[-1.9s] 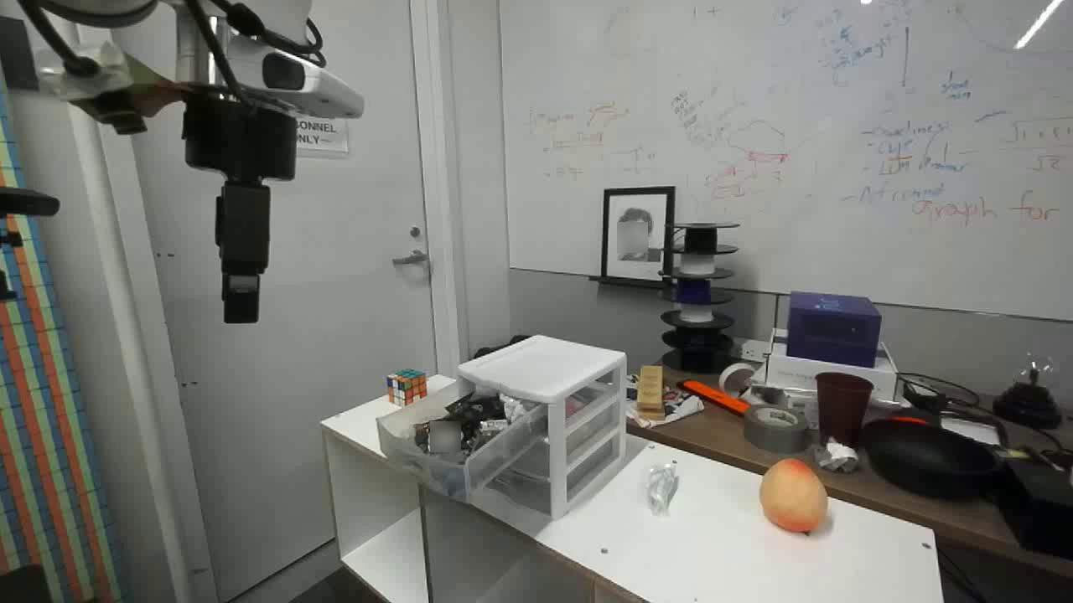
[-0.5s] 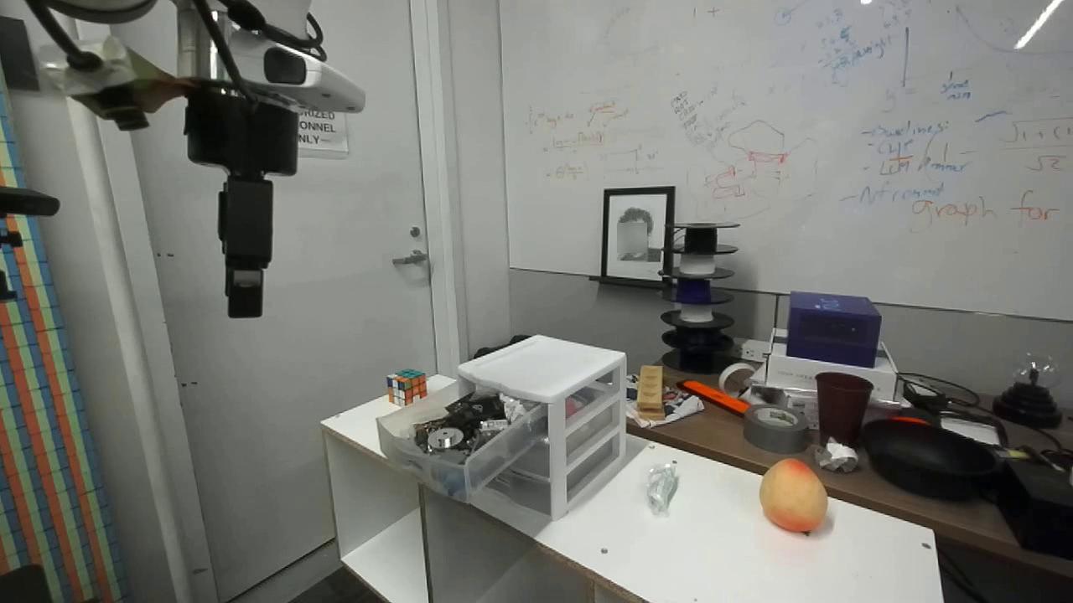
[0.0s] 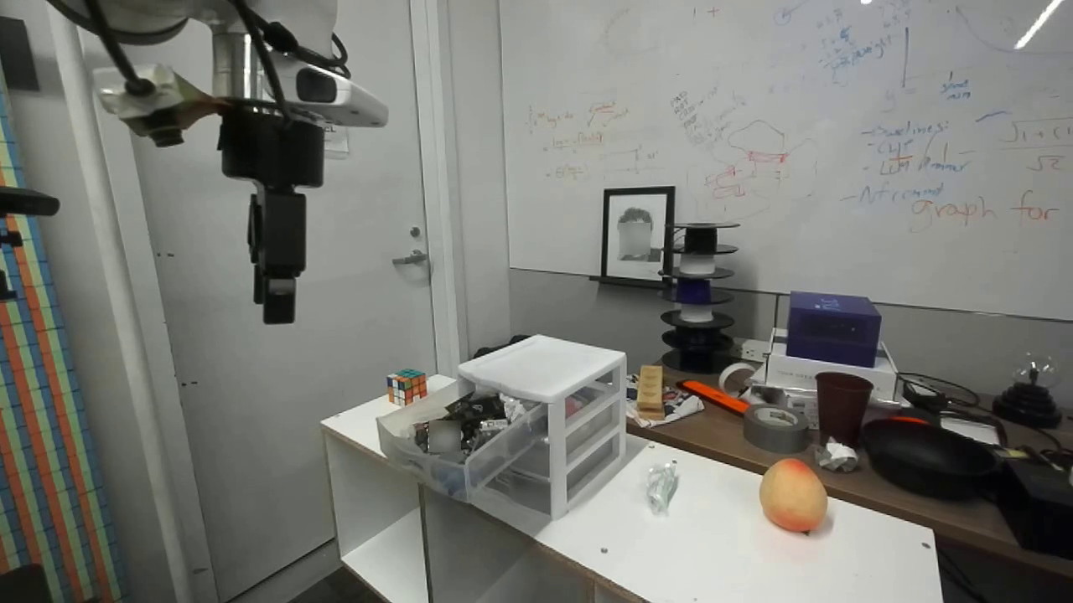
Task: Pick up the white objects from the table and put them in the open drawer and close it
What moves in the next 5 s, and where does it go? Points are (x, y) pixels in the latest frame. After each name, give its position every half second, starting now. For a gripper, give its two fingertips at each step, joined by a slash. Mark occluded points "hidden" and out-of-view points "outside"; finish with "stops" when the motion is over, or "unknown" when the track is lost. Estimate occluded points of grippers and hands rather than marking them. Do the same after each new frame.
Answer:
white plastic packet: hidden hidden hidden hidden hidden hidden hidden hidden hidden (419, 402) (410, 359)
gripper: (281, 322)/(268, 305) (369, 325)/(341, 316) (405, 344)/(373, 343) (433, 364)/(403, 362) (439, 384)/(412, 377) (440, 403)/(415, 393) (440, 414)/(420, 404) (435, 406)/(429, 403) (442, 404)/(438, 402) (430, 405)/(426, 404) (411, 355)/(407, 354)

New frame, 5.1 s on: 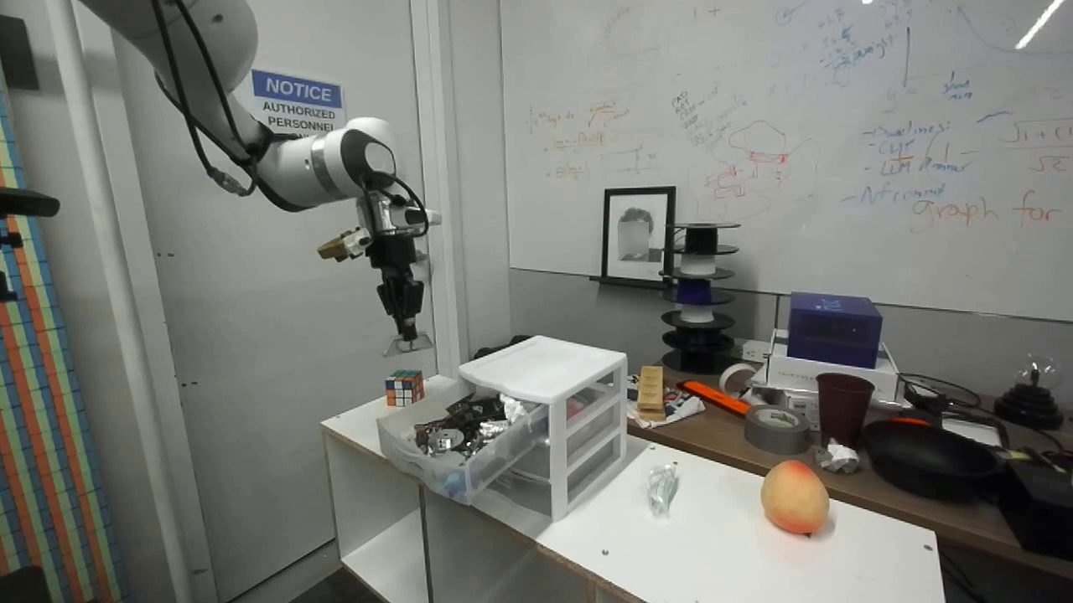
white plastic packet: (407, 345) (421, 330) (432, 360) (465, 404) (476, 441) stops
gripper: (412, 338)/(409, 337) (427, 321)/(424, 321) (436, 350)/(433, 350) (470, 396)/(466, 395) (474, 407)/(461, 403) (500, 357)/(474, 352) (564, 364)/(535, 341) (576, 365)/(547, 338) (600, 368)/(567, 343) (679, 384)/(620, 365) (707, 445)/(643, 428)

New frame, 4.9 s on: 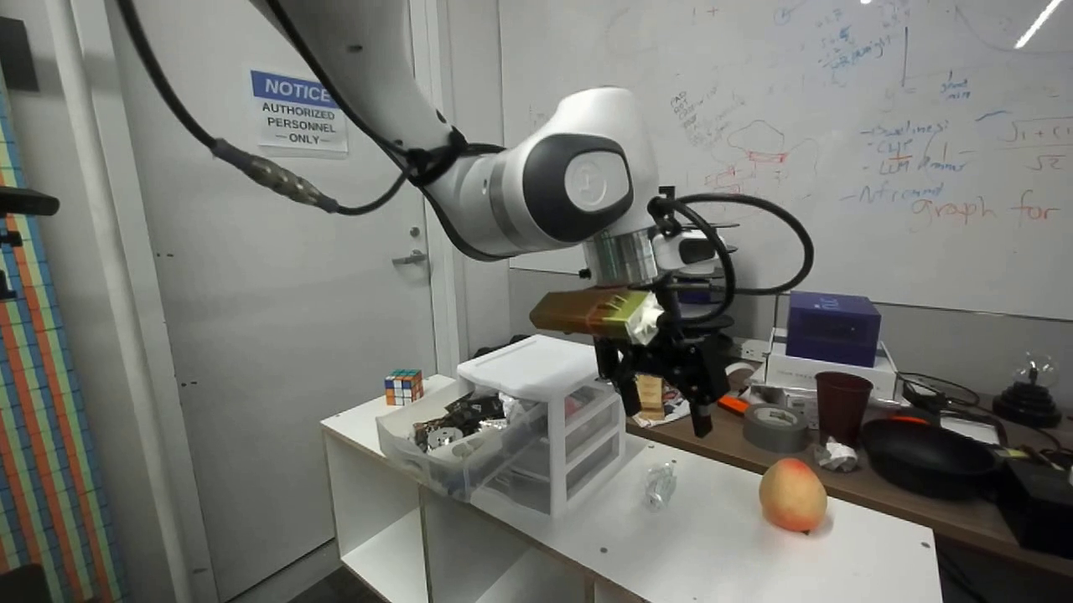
white and green wrapped bar: (662, 487) (662, 487) (662, 487) (662, 487) (661, 487) (662, 488) (677, 475) (670, 415) (611, 374) (525, 368) (470, 374)
gripper: (702, 436)/(636, 418) (724, 449)/(661, 434) (702, 466)/(643, 438) (693, 492)/(634, 461) (682, 500)/(625, 470) (679, 507)/(646, 491) (682, 508)/(672, 503) (692, 427)/(683, 424) (630, 364)/(622, 363) (534, 352)/(526, 353) (476, 392)/(468, 393)

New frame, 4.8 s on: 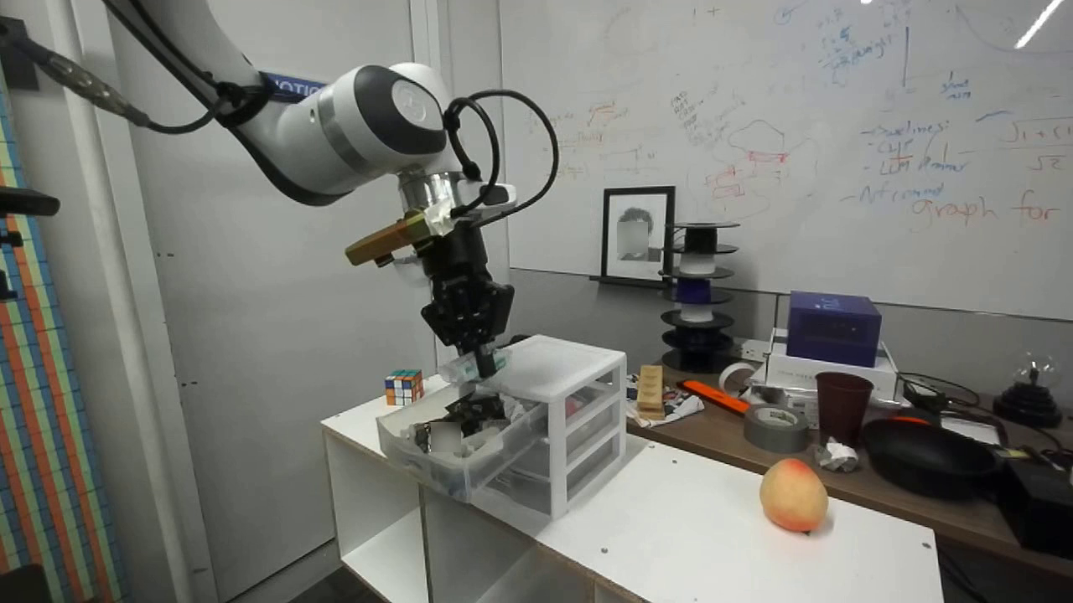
white and green wrapped bar: (473, 365) (465, 387) (457, 408) (451, 425) (451, 425) (451, 425) (451, 425) (451, 425) (452, 425) (454, 424) hidden
gripper: (488, 376)/(480, 378) (472, 404)/(463, 405) (474, 409)/(451, 412) (491, 385)/(436, 394) (472, 380)/(414, 390) (426, 399)/(375, 405) (359, 428)/(318, 420) (386, 443)/(353, 426) (415, 470)/(373, 449) (420, 483)/(384, 465) (414, 489)/(403, 485)

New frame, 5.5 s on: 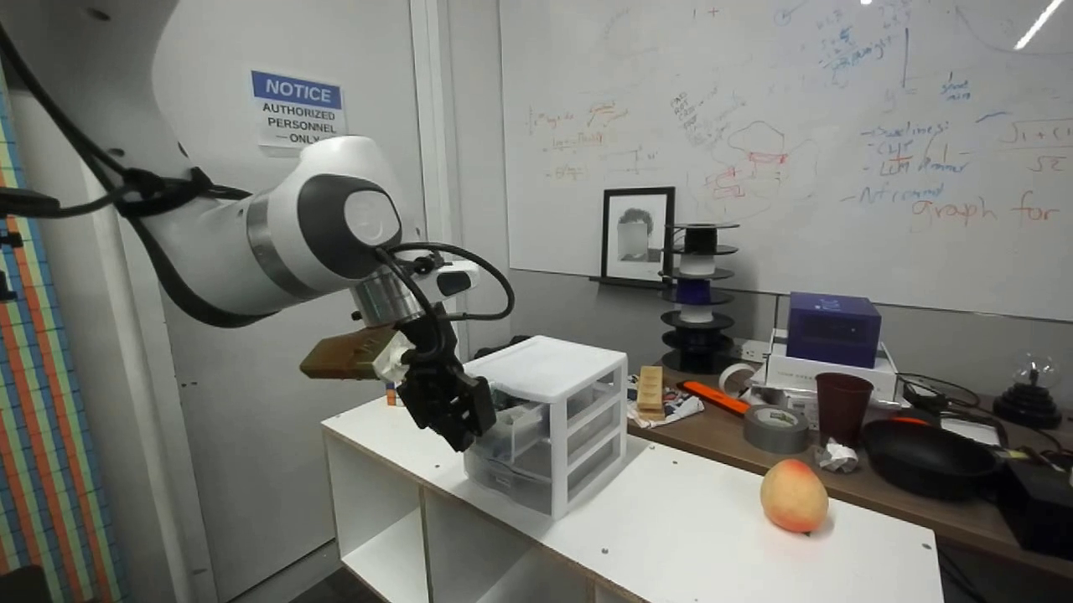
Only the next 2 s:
clear plastic drawer: (508, 414) (532, 400) (540, 395) stops
gripper: (468, 452)/(463, 452) (504, 437)/(499, 436) (528, 421)/(524, 420) (526, 422)/(522, 421) (478, 424)/(475, 422)

